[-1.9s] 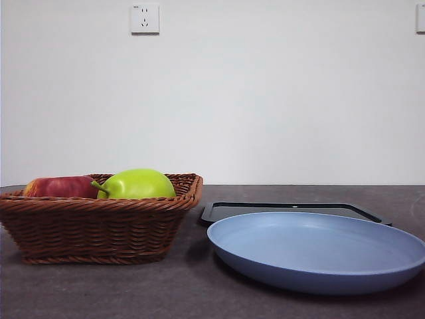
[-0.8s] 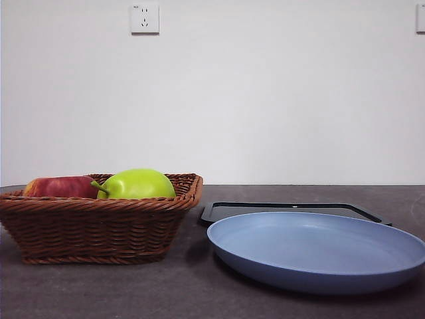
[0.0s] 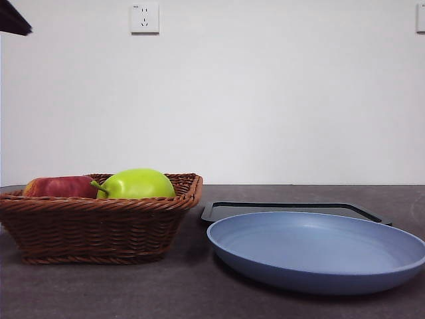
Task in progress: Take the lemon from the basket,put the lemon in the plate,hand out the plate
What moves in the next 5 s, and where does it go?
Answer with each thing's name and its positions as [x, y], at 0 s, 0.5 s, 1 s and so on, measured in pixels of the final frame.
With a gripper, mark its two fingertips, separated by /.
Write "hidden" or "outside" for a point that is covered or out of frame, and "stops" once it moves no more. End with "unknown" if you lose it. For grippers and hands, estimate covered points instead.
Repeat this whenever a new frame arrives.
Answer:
blue plate: [317, 252] [317, 252] [318, 252] [321, 247] [332, 208] [342, 185] [341, 184] [337, 183] [313, 159] [312, 161] [321, 196]
yellow lemon: hidden hidden hidden hidden hidden hidden hidden [159, 25] [278, 39] [298, 129] [309, 173]
left gripper: [29, 33]/[31, 29] [63, 57]/[82, 27] [66, 64]/[98, 13] [69, 65]/[101, 10] [83, 85]/[119, 50] [108, 151]/[148, 141] [117, 204]/[157, 201] [142, 52]/[183, 45] [257, 58]/[320, 44] [278, 134]/[338, 131] [247, 54]/[294, 26]
right gripper: outside [417, 128]/[424, 145] [379, 212]/[424, 226] [391, 224]/[412, 237] [406, 193]/[416, 204] [417, 167]/[424, 178] [415, 166]/[424, 176] [410, 166]/[418, 177] [390, 156]/[400, 167] [392, 157]/[401, 168] [398, 193]/[405, 202]

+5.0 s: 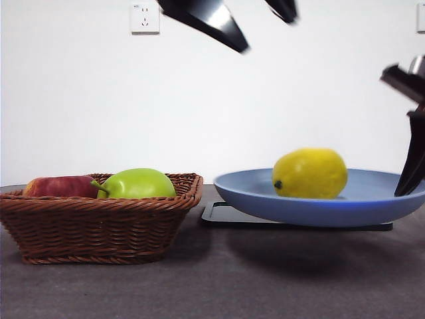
blue plate: [321, 197] [286, 170] [290, 203] stops
yellow lemon: [309, 175] [282, 158] [285, 193] stops
left gripper: [245, 50]/[292, 21] outside outside outside [109, 9]/[138, 0] [58, 11]/[85, 0] [3, 15]/[27, 0] outside outside outside outside
right gripper: [398, 195]/[405, 203] [341, 167]/[347, 173] [343, 198]/[351, 203] [339, 146]/[365, 158] outside outside outside outside outside outside outside

